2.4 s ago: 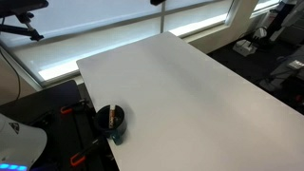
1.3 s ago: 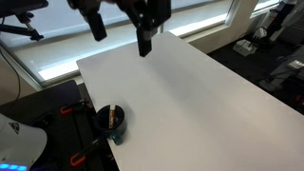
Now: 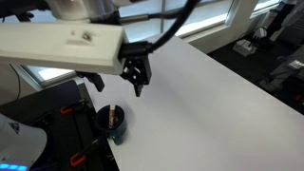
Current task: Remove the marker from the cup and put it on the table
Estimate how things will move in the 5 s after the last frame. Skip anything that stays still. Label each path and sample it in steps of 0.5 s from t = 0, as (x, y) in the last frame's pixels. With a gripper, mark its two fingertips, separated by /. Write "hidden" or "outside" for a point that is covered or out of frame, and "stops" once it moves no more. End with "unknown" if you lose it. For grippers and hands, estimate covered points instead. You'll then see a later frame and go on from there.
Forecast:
gripper: (137, 92)/(103, 89) (152, 104)/(123, 103) (145, 118)/(119, 119) (141, 111)/(116, 112) (144, 100)/(120, 100) (131, 107)/(106, 105) (134, 107)/(109, 105) (133, 112)/(110, 111) (133, 113)/(110, 112) (134, 112)/(111, 111) (134, 111)/(113, 111)

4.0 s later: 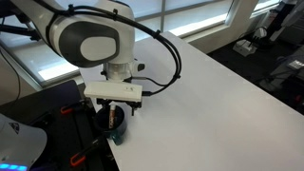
gripper: (133, 113)/(110, 112) (134, 112)/(111, 111) (134, 111)/(113, 111) (130, 113)/(117, 113) (134, 111)/(112, 111) (130, 113)/(116, 113) (132, 110)/(118, 110) (129, 111)/(118, 111) (127, 114)/(114, 114) (128, 114)/(112, 115) (136, 106)/(111, 111)

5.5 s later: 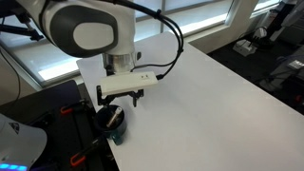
gripper: (134, 105)/(111, 111) (128, 108)/(117, 111) (123, 110)/(123, 110) (128, 108)/(118, 110) (129, 105)/(101, 109) (128, 104)/(99, 107) (130, 111)/(106, 112) (130, 112)/(106, 113) (133, 108)/(110, 107) (138, 74)/(114, 78) (140, 44)/(115, 50)

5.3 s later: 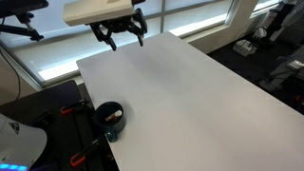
gripper: (141, 44)/(117, 49) (144, 44)/(123, 44) (130, 68)/(112, 62) (109, 85)/(93, 73) (105, 90)/(92, 75) (112, 98)/(102, 80) (121, 102)/(112, 84) (117, 109)/(110, 90) (118, 115)/(112, 97) (119, 116)/(114, 102) (116, 113)/(114, 108)

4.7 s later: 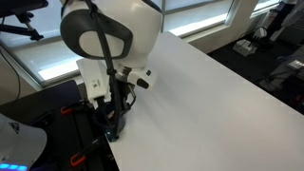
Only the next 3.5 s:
orange and white marker: (112, 114) (112, 114) (111, 113) (121, 98) (135, 90) (157, 103) (155, 122) (154, 142)
gripper: (117, 115)/(114, 104) (116, 113)/(114, 108) (114, 111)/(113, 107) (112, 92)/(110, 88) (139, 78)/(136, 74) (162, 94)/(159, 91) (165, 123)/(161, 119) (161, 137)/(157, 133)

